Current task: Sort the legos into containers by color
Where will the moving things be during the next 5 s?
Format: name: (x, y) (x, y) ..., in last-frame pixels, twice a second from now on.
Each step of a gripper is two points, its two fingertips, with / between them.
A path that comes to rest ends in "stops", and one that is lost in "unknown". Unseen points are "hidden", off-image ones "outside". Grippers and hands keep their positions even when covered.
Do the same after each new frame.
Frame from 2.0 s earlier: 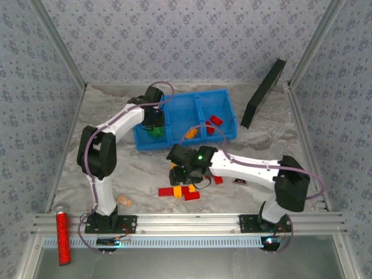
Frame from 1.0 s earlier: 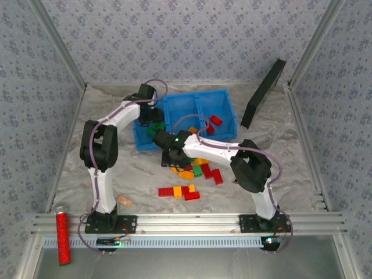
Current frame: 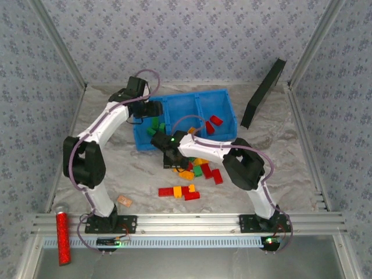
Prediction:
small orange brick: (175, 167) (175, 168) hidden hidden hidden (183, 128) hidden hidden (183, 127) stops
robot's left gripper: (147, 113)/(159, 111) (143, 124)/(156, 122) (136, 150)/(150, 150) (143, 174)/(157, 175) (157, 185)/(171, 192) (169, 178)/(175, 194) (176, 181)/(179, 199) (178, 183)/(179, 201) (181, 184)/(182, 197) (178, 185)/(179, 194) (181, 150)/(184, 158)
robot's right gripper: (171, 165)/(182, 166) (174, 164)/(180, 164) (177, 143)/(183, 141) (185, 114)/(190, 113) (182, 120)/(188, 117) (181, 124)/(188, 120) (181, 132)/(192, 126) (187, 127)/(201, 119) (213, 145)/(227, 134) (217, 171)/(228, 153) (209, 199)/(212, 181)

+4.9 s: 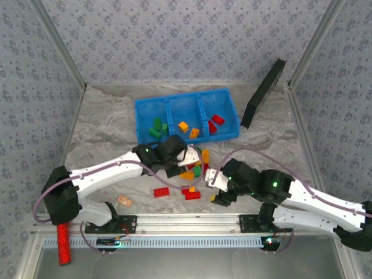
long red brick: (192, 196) hidden hidden hidden (191, 196) (191, 198) (191, 199) hidden hidden hidden (217, 132)
tiny orange brick: (192, 188) hidden hidden hidden hidden hidden (184, 187) stops
small red brick: (185, 190) (185, 190) (185, 190) (185, 190) hidden hidden (174, 190) stops
robot's left gripper: (180, 159)/(183, 167) (191, 120)/(196, 126) (191, 118)/(195, 124) (190, 113)/(199, 122) (190, 113)/(200, 123) (189, 97)/(200, 106) (185, 97)/(197, 106) (183, 97)/(195, 106) (175, 95)/(188, 105) (151, 117)/(167, 126) (157, 144)/(173, 151)
robot's right gripper: (212, 196)/(216, 178) (202, 204)/(204, 186) (201, 205)/(201, 188) (202, 204)/(201, 188) (196, 201)/(195, 189) (191, 199)/(191, 190) (195, 201)/(193, 192) (199, 203)/(196, 191) (197, 200)/(196, 195) (202, 162)/(203, 157) (216, 143)/(218, 139)

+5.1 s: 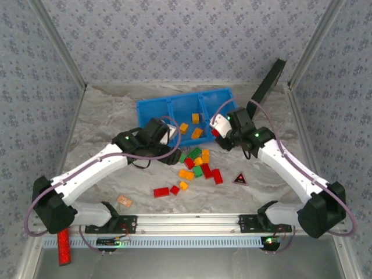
long red brick: (217, 132) (221, 108) hidden hidden hidden hidden hidden (220, 114) stops
long red brick: (220, 120) (220, 120) (220, 120) (223, 125) (228, 128) stops
robot's left gripper: (161, 148)/(177, 155) (169, 159)/(184, 164) (172, 160)/(186, 163) (175, 154)/(188, 157) (176, 155)/(186, 157) (179, 155)/(185, 157) (169, 163)/(175, 164) (159, 138)/(164, 138) (152, 125)/(158, 125) (159, 124)/(164, 124) (157, 123)/(167, 124)
robot's right gripper: (218, 138)/(221, 134) (223, 115)/(227, 113) (220, 113)/(223, 111) (218, 118)/(224, 115) (216, 117)/(225, 113) (215, 117)/(227, 112) (209, 144)/(223, 140) (192, 181)/(197, 167) (189, 191)/(188, 175) (189, 195)/(183, 180) (187, 195)/(181, 181)

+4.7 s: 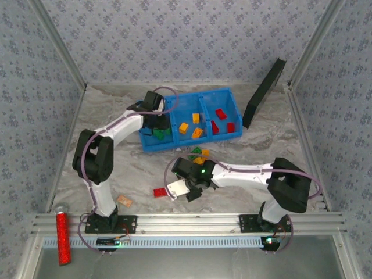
robot's left gripper: (158, 124)/(166, 125) (158, 123)/(167, 124) (158, 119)/(168, 120) (155, 113)/(166, 114) (145, 121)/(158, 124) (145, 147)/(157, 152) (154, 172)/(166, 178) (152, 177)/(165, 181) (169, 170)/(182, 175) (177, 173)/(190, 178) (180, 173)/(192, 179)
robot's right gripper: (188, 195)/(181, 180) (187, 194)/(181, 182) (185, 192)/(182, 186) (183, 182)/(181, 176) (195, 145)/(197, 139) (190, 121)/(192, 115) (188, 123)/(191, 118) (188, 130)/(193, 122) (188, 127)/(196, 114) (201, 124)/(218, 109) (227, 144)/(248, 143)

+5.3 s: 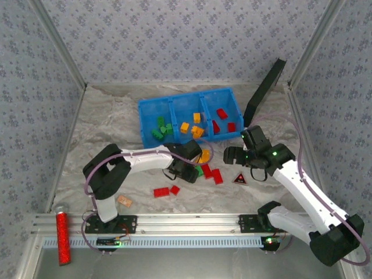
long red brick: (217, 176) (217, 176) (217, 176) (217, 176) (217, 176) (217, 176) hidden hidden hidden (234, 122) hidden
robot's left gripper: (180, 173)/(192, 178) (183, 174)/(188, 177) (189, 148)/(194, 150) (193, 121)/(198, 123) (192, 121)/(196, 123) (191, 123)/(198, 125) (190, 122)/(199, 125) (189, 105)/(200, 109) (178, 130)/(191, 135) (177, 162)/(191, 164) (181, 168)/(196, 168)
robot's right gripper: (228, 156)/(249, 159) (223, 167)/(242, 171) (217, 176)/(236, 178) (212, 180)/(230, 177) (212, 181)/(228, 176) (213, 182)/(226, 178) (213, 182)/(222, 179) (215, 183)/(221, 180) (223, 171)/(230, 169) (231, 124)/(238, 124) (229, 118)/(235, 117)

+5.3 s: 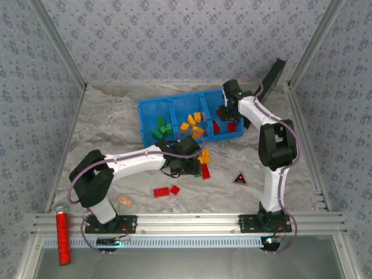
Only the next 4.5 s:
small green brick: (198, 171) (198, 171) (198, 171) (197, 171) (196, 171) hidden hidden hidden hidden (162, 134)
robot's left gripper: (182, 171)/(197, 171) (187, 171)/(201, 170) (189, 174)/(203, 173) (192, 175)/(202, 173) (192, 176)/(201, 175) (190, 176)/(196, 175) (177, 154)/(182, 153) (160, 135)/(165, 134) (156, 134)/(164, 132) (155, 133)/(166, 131)
robot's right gripper: (226, 117)/(231, 117) (223, 122)/(229, 121) (221, 125)/(230, 123) (219, 118)/(230, 116) (220, 118)/(232, 115) (217, 130)/(230, 127) (210, 158)/(224, 155) (205, 174)/(220, 169) (205, 178)/(218, 173) (202, 176)/(214, 172)

